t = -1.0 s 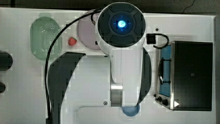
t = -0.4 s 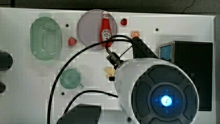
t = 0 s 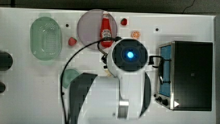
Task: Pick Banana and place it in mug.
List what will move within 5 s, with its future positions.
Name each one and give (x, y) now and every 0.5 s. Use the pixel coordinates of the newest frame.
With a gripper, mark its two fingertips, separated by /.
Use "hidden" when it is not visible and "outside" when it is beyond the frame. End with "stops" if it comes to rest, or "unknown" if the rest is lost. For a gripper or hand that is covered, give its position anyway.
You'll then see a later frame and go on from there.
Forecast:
peeled yellow banana: (112, 73) hidden (112, 73) (112, 73) (112, 72) (112, 71) (112, 70) hidden (79, 77) (71, 76) hidden
gripper: (125, 76)/(109, 64) (123, 80)/(107, 77) (123, 73)/(109, 74) (122, 77)/(109, 79) (120, 75)/(111, 77) (118, 73)/(111, 75) (124, 73)/(116, 74) (114, 74)/(105, 75) (90, 81)/(81, 82) (74, 81)/(66, 81) (72, 78)/(64, 78)

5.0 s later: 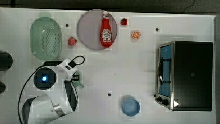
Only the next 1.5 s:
gripper: (71, 77)/(63, 77) (77, 83)/(65, 83) (79, 78)/(62, 77) (107, 70)/(87, 62)

